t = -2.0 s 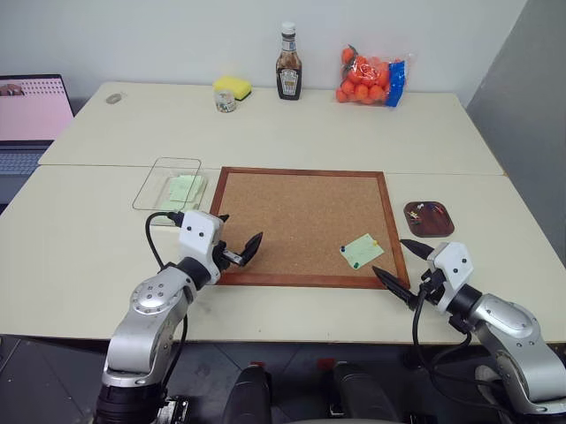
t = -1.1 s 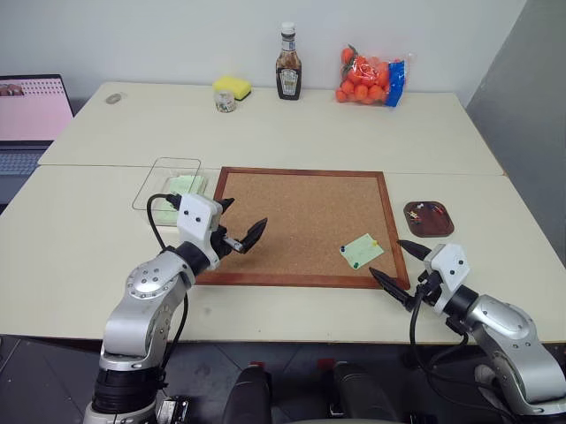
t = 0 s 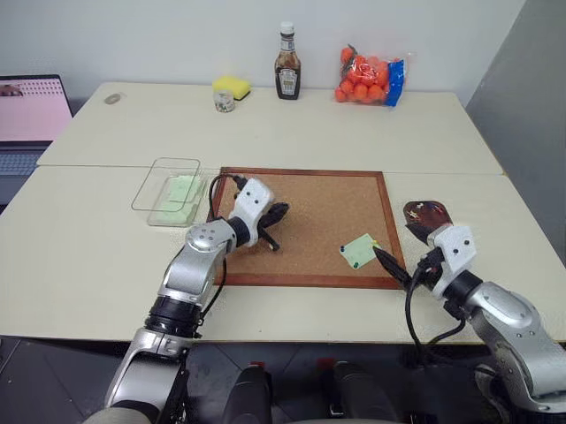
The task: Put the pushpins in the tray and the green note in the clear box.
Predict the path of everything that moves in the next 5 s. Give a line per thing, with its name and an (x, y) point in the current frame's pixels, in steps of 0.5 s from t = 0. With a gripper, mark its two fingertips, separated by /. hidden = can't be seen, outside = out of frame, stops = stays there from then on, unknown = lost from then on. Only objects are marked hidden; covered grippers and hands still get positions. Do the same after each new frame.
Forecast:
yellow pushpin: (375, 243) (375, 243) (375, 243) (375, 243) (376, 242) (378, 241) (373, 228) hidden hidden (438, 221) (438, 221)
left gripper: (287, 204)/(289, 207) (284, 219)/(287, 222) stops
right gripper: (405, 225)/(372, 246) (396, 225)/(365, 241) (383, 232)/(363, 245) (377, 237)/(369, 243) (376, 239)/(372, 242) (378, 239)/(375, 242) (374, 225)/(371, 228) (412, 208)/(409, 210) (434, 208)/(427, 212) (431, 214)/(410, 226) (376, 246)/(356, 267)

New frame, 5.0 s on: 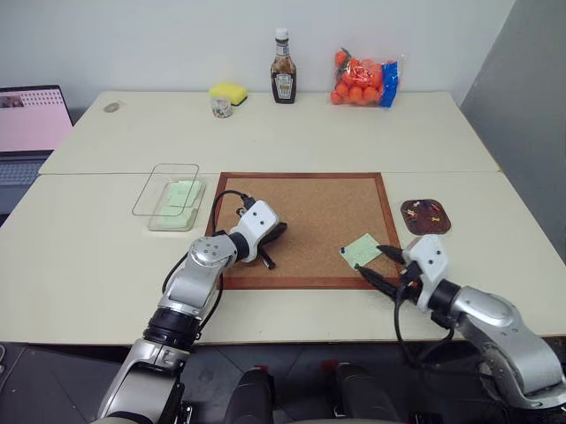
green pushpin: (356, 266) (356, 266) (356, 263) (353, 250) hidden hidden hidden (426, 218) stops
right gripper: (376, 246)/(356, 267) (359, 255)/(345, 272) (355, 259)/(352, 264) (360, 244)/(357, 247) (396, 223)/(392, 226) (430, 205)/(418, 212) (391, 216)/(377, 229) (355, 235)/(339, 251) (345, 242)/(336, 252) (341, 237)/(339, 239) (344, 215)/(341, 217)

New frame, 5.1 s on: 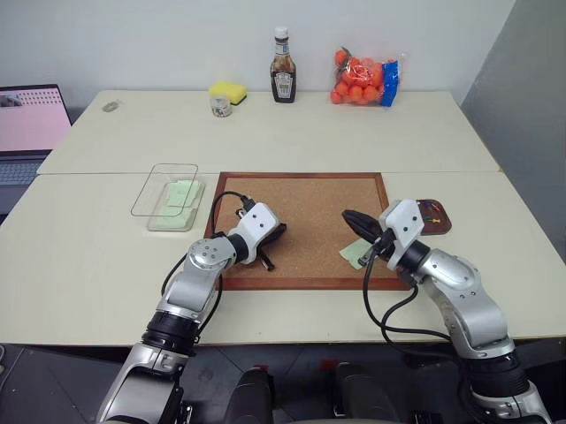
left gripper: (284, 223)/(287, 226) (269, 208)/(275, 216) (270, 216)/(286, 236) (283, 212)/(296, 236) (293, 212)/(305, 238) (298, 218)/(309, 245) stops
right gripper: (344, 210)/(341, 213) (380, 205)/(378, 208) (423, 208)/(419, 210) (440, 203)/(423, 212) (440, 209)/(414, 221) (392, 247)/(367, 262) (379, 258)/(354, 273) (374, 252)/(350, 266) (371, 249)/(347, 268) (367, 247)/(347, 271) (363, 245)/(351, 260)

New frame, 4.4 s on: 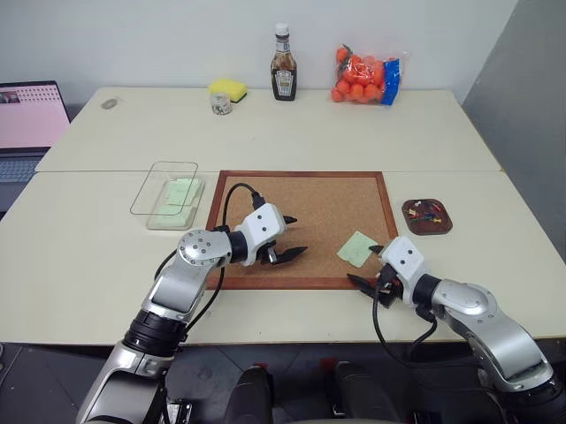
green paper note: (357, 249) (360, 244) (362, 239) (358, 233) (352, 232) (347, 231) (343, 231) (341, 231) (337, 224) (231, 166) (170, 174)
left gripper: (298, 220)/(309, 247) (299, 219)/(310, 246) (300, 218)/(311, 245) (303, 215)/(314, 245) (315, 214)/(325, 249) (341, 213)/(346, 246) (348, 227)/(348, 238) (343, 231)/(344, 235) (340, 225)/(341, 229) (235, 170)/(236, 173) (173, 181)/(174, 184)
right gripper: (368, 247)/(346, 274) (364, 245)/(350, 262) (360, 244)/(354, 250) (355, 237)/(352, 239) (351, 232)/(349, 235) (348, 231)/(346, 234) (348, 231)/(346, 234) (341, 227)/(340, 236) (353, 217)/(335, 248) (335, 173)/(317, 213) (289, 178)/(279, 219)

